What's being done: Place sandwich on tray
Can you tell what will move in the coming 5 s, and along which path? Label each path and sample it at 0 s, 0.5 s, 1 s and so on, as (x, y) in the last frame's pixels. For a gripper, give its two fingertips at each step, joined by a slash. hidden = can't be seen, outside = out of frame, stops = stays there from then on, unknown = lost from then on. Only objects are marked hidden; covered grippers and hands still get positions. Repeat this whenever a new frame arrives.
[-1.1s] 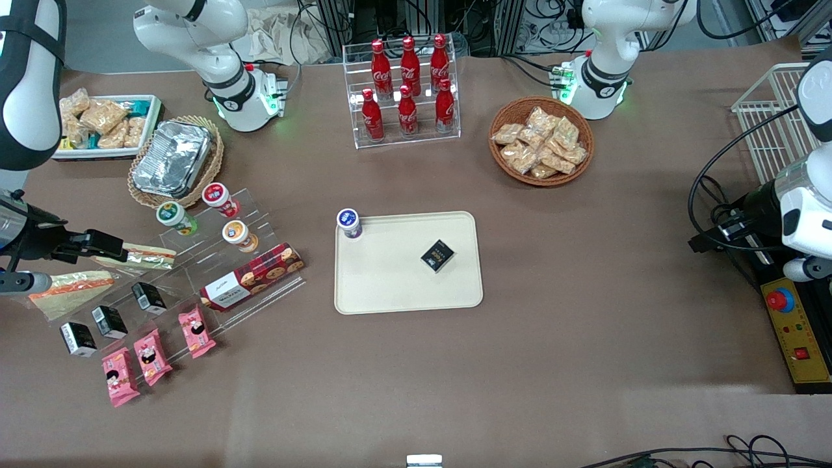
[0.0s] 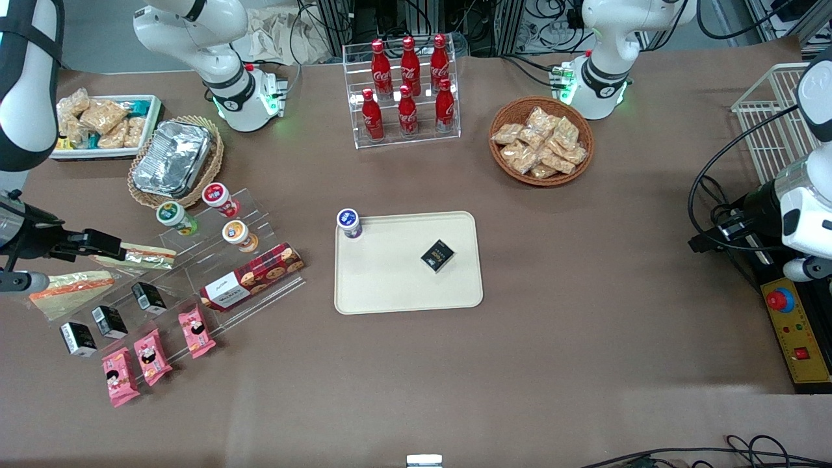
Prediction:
wrapped triangular sandwich: (69, 291) (69, 291) (69, 291) (69, 291) (69, 291) (69, 291) (66, 291) (57, 285) (91, 274) (172, 264) (261, 261)
gripper: (77, 257)/(123, 255) (40, 251)/(84, 255) (5, 238)/(41, 253) (17, 259)/(36, 288) (21, 268)/(35, 299) (40, 279)/(50, 308) (46, 288)/(50, 301) (30, 283)/(34, 289) (33, 277)/(38, 280) (118, 269)/(126, 268) (275, 254)/(281, 248)

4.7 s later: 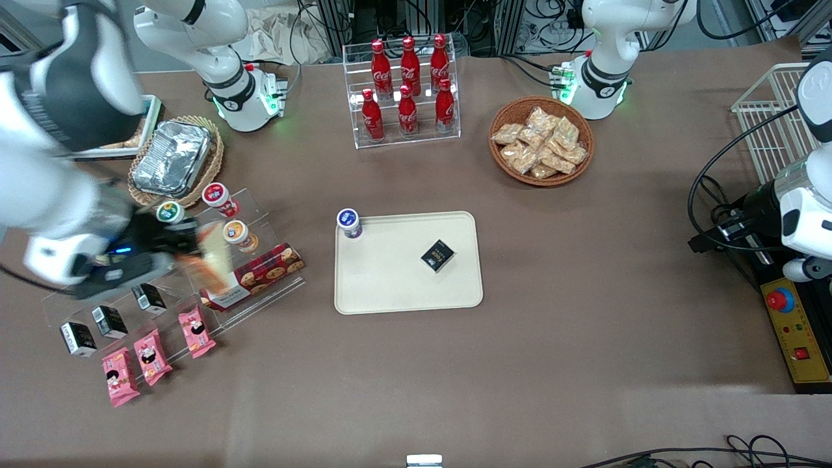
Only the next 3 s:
wrapped triangular sandwich: (212, 259) (307, 263) (389, 268) (397, 275) stops
gripper: (195, 259)/(203, 255) (329, 262)/(334, 256) (392, 267)/(395, 261) (393, 276)/(400, 260) (369, 284)/(390, 253) (266, 288)/(306, 261) (164, 276)/(213, 258)

